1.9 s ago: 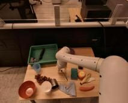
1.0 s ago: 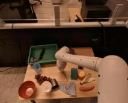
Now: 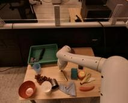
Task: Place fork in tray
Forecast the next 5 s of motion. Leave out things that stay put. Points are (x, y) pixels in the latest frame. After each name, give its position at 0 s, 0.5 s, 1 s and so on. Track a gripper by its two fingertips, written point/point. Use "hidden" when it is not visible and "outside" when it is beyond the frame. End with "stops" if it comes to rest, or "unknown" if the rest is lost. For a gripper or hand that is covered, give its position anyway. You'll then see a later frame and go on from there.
metal fork: (64, 75) (64, 75) (64, 75) (64, 75) (63, 75) (63, 75) (63, 75) (62, 73) (62, 71) (61, 69) (60, 67)
robot's right gripper: (65, 68)/(56, 71) (66, 67)/(55, 71) (66, 68)/(55, 72) (65, 70)/(56, 73) (63, 71)/(58, 73) (61, 72)/(59, 72) (61, 71)/(60, 72) (60, 68)/(60, 68) (59, 65)/(58, 65) (58, 62)/(57, 62) (57, 59)/(57, 59)

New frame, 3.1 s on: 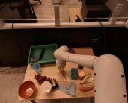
metal fork: (63, 75) (62, 73) (61, 71) (61, 69) (60, 67) (59, 65) (58, 63) (58, 61) (57, 59) (56, 57) (55, 55)
robot's right gripper: (61, 71)/(60, 71) (60, 67)/(59, 67) (59, 64)/(58, 64) (58, 61)/(57, 62) (57, 59)/(56, 59) (56, 57)/(55, 57) (55, 56)/(54, 56) (56, 56)/(53, 57) stops

